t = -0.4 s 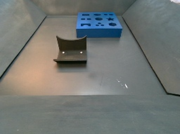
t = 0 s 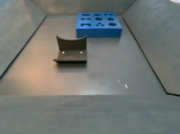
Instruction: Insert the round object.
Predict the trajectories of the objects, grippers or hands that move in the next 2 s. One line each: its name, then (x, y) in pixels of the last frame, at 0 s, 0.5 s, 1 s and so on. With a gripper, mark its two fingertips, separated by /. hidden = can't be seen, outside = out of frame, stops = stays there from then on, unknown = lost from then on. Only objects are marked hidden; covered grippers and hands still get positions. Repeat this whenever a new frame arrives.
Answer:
brown cylinder: hidden (99, 2) (101, 7) (100, 9) (98, 15)
robot gripper: outside outside (97, 6)/(106, 6) (95, 6)/(105, 7) (94, 12)/(103, 12)

